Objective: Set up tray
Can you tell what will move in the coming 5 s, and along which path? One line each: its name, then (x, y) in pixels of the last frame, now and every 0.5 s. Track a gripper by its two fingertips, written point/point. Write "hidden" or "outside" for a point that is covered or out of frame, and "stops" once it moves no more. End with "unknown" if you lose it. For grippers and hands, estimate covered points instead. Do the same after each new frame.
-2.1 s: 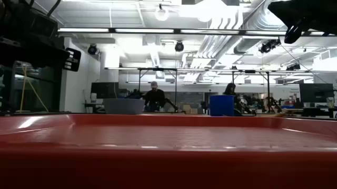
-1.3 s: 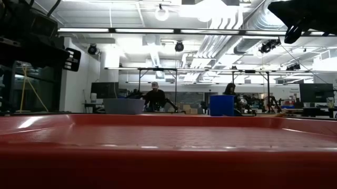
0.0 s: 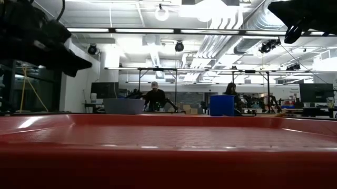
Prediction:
robot's left gripper: (93, 67)/(92, 66) (96, 70)/(95, 68) (99, 53)/(99, 52) (99, 53)/(99, 52) (100, 51)/(99, 49) (100, 50)/(99, 48) (99, 16)/(99, 15) (91, 15)/(87, 14) (89, 17)/(85, 16) (88, 18)/(84, 17) (87, 20)/(83, 18)
robot's right gripper: (270, 4)/(270, 4) (270, 4)/(270, 4) outside outside (267, 11)/(267, 12) outside outside (234, 2)/(239, 5) (222, 42)/(224, 44) (227, 79)/(234, 81) (223, 92)/(232, 93)

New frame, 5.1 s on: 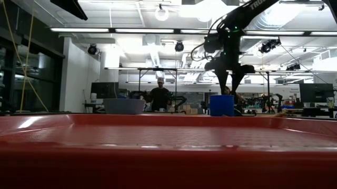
blue cup: (222, 106) (222, 106) (222, 106) (222, 106) (224, 106) (226, 107) (229, 95) (237, 68) (252, 63) (275, 91) (265, 94)
robot's left gripper: (87, 20)/(83, 18) (87, 20)/(83, 19) (85, 21)/(82, 20) (85, 21)/(81, 20) (84, 22)/(80, 21) (84, 22)/(80, 21) (84, 22)/(80, 21) (83, 23)/(81, 21) (79, 24)/(82, 23) stops
robot's right gripper: (223, 92)/(232, 93) (222, 93)/(232, 94) (216, 93)/(223, 95) (213, 94)/(219, 94) (215, 106)/(220, 106) (220, 105)/(220, 105) (218, 89)/(218, 89) (235, 59)/(235, 59) (226, 59)/(226, 59) (249, 84)/(249, 84) (239, 90)/(239, 90)

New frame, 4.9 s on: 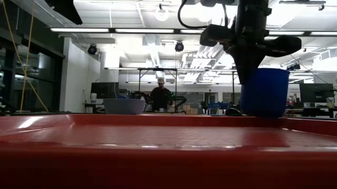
blue cup: (265, 93) (263, 97) (261, 101) (260, 104) stops
robot's left gripper: (79, 24)/(82, 23) (79, 24)/(82, 23) (79, 24)/(81, 24) (79, 24)/(81, 24) (79, 24)/(81, 24) (79, 24)/(81, 24) (81, 24)/(82, 22) (88, 18)/(89, 14) (92, 13)/(91, 6) stops
robot's right gripper: (241, 86)/(241, 86) (240, 96)/(240, 96) (237, 96)/(237, 96) (235, 95)/(247, 97) (230, 86)/(252, 90) (222, 38)/(239, 49) (235, 26)/(247, 35) (239, 49)/(250, 55) (227, 72)/(236, 76) (211, 87)/(219, 94) (203, 96)/(211, 102)

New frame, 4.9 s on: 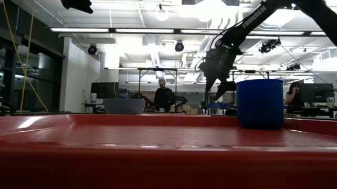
red plate: (176, 115) (176, 115) (176, 115) (174, 115) (173, 115) (173, 115) (181, 107) (184, 74) (184, 16) hidden (173, 3)
robot's right gripper: (206, 94)/(214, 100) (204, 110)/(213, 117) (199, 113)/(208, 121) (195, 113)/(204, 121) (199, 117)/(202, 119) (203, 119)/(203, 119) (206, 97)/(206, 97) (208, 61)/(208, 61) (216, 13)/(216, 13) outside outside

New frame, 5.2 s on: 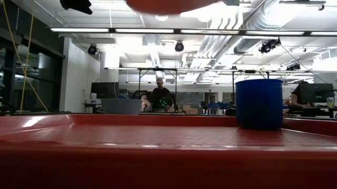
red plate: (173, 3) (200, 30) (228, 58) (250, 83) (251, 96) (252, 111) (254, 127) (260, 130) stops
robot's right gripper: outside outside outside (313, 34)/(313, 34) (333, 67)/(333, 67) outside outside outside outside (292, 30)/(313, 46) outside/(235, 10)

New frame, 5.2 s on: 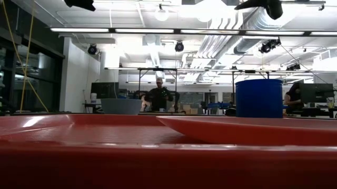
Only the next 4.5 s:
robot's left gripper: (95, 9)/(93, 2) (99, 5)/outside (98, 6)/outside (93, 15)/(92, 11) (95, 48)/(94, 52) (96, 74)/(101, 72) (98, 90)/(105, 86) (106, 94)/(115, 91) (108, 104)/(117, 102) (112, 97)/(121, 94)
robot's right gripper: outside/(232, 8) (213, 0)/(218, 8) (181, 12)/(184, 18) (168, 49)/(171, 54) (168, 51)/(172, 55) (198, 35)/(203, 38) (235, 17)/(241, 19) (247, 17)/(252, 21) (248, 12)/(252, 17) (248, 13)/(253, 17)

